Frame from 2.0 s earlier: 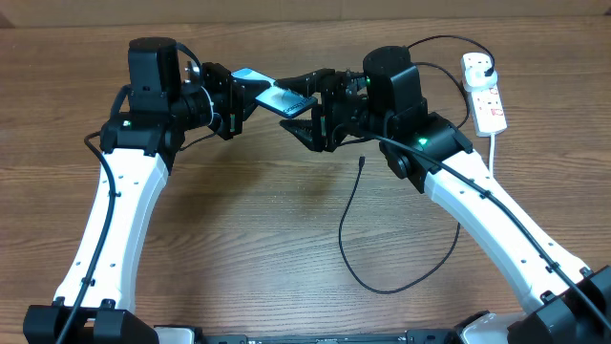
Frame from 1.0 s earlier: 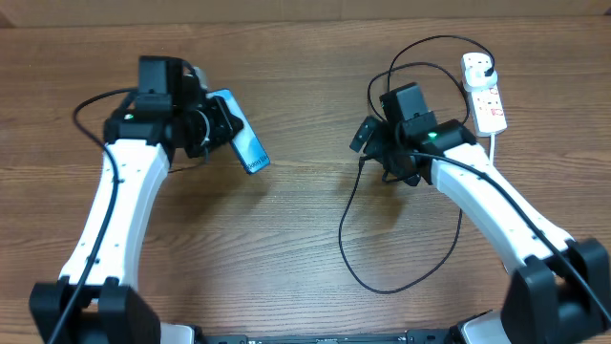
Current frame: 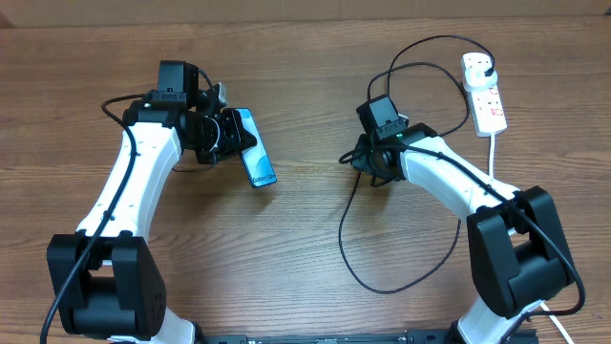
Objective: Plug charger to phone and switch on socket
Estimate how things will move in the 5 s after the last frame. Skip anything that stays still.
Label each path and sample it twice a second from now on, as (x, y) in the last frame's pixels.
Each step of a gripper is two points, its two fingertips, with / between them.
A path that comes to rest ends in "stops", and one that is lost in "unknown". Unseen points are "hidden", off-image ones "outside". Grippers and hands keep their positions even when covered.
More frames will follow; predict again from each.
blue-screen Galaxy smartphone: (254, 147) (254, 147) (254, 147) (265, 127) (277, 106) (269, 106) stops
black charger cable plug: (362, 161) (361, 163) (361, 165) (350, 166) (340, 166) (309, 178) (291, 179) (281, 172) (278, 169) (277, 166) (280, 163)
robot's left gripper: (252, 143)/(252, 143) (252, 143)/(252, 143) (252, 143)/(252, 143) (252, 142)/(252, 142) (279, 97)/(279, 97) (269, 98)/(269, 98) stops
robot's right gripper: (363, 160)/(376, 165) (359, 166)/(371, 169) (360, 167)/(366, 169) (362, 167)/(362, 167) (340, 169)/(340, 169) (316, 185)/(316, 185) (296, 180)/(296, 180) (283, 181)/(283, 181) (283, 177)/(283, 177) (282, 174)/(282, 174) (286, 170)/(286, 170)

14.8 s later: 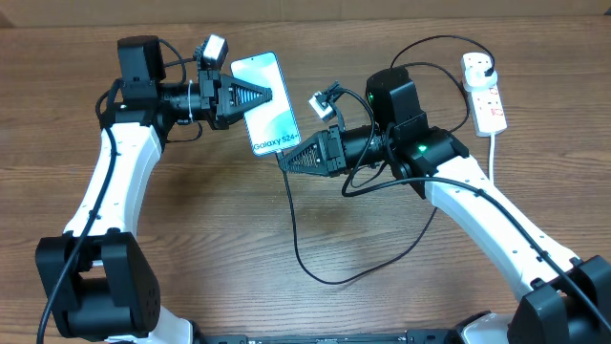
blue-screen Galaxy smartphone: (265, 103) (265, 103) (264, 101) (264, 100) (264, 100) (265, 102) (265, 103) (264, 105) (277, 120) (289, 135) (297, 137)
black charger cable plug: (280, 157) (280, 155) (279, 153) (279, 153) (279, 153) (280, 155) (282, 156) (283, 156) (293, 167) (302, 178) (308, 178)
robot's left gripper: (270, 97)/(270, 97) (270, 97)/(270, 97) (270, 96)/(270, 96) (269, 95)/(269, 95) (269, 95)/(269, 95) (271, 95)/(271, 95) (266, 94)/(266, 94) (266, 101)/(266, 101) (289, 128)/(289, 127) (299, 137)/(299, 137) (300, 130)/(300, 130)
robot's right gripper: (284, 164)/(284, 164) (283, 159)/(283, 159) (283, 156)/(283, 156) (282, 154)/(282, 154) (282, 153)/(282, 153) (279, 148)/(286, 149) (278, 143)/(296, 147) (289, 154)/(316, 163) (339, 171)/(378, 182) (343, 170)/(383, 181) (342, 167)/(382, 177)

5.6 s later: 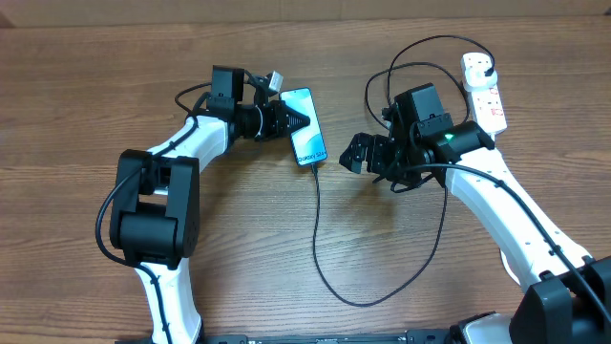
blue-screen Galaxy smartphone: (304, 127) (304, 126) (304, 131) (303, 138) (302, 141) (300, 142) (295, 144) stops
robot's left gripper: (307, 122)/(307, 121) (307, 120)/(307, 120) (307, 129)/(307, 129) (302, 136)/(304, 133) (299, 137)/(307, 130) (293, 141)/(307, 129) (274, 145)/(291, 130) (262, 147)/(281, 132) (178, 120)/(221, 97) (185, 123)/(233, 107) (214, 129)/(266, 128)
robot's right gripper: (345, 162)/(385, 172) (345, 163)/(385, 173) (345, 163)/(386, 173) (346, 165)/(386, 175) (346, 165)/(386, 175) (346, 165)/(386, 175) (346, 165)/(386, 175) (346, 166)/(387, 176) (347, 163)/(388, 172) (444, 94)/(493, 111) (492, 60)/(545, 71)

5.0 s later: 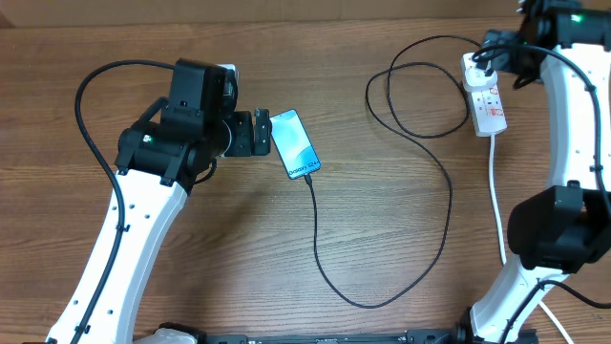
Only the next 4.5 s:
robot's right gripper: (492, 60)/(545, 71) (509, 68)/(556, 84) (524, 67)/(570, 85) (512, 93)/(555, 109) (507, 85)/(548, 102) (501, 89)/(542, 106) (499, 92)/(539, 110) (497, 90)/(535, 110) (497, 91)/(531, 115) (497, 90)/(529, 115)

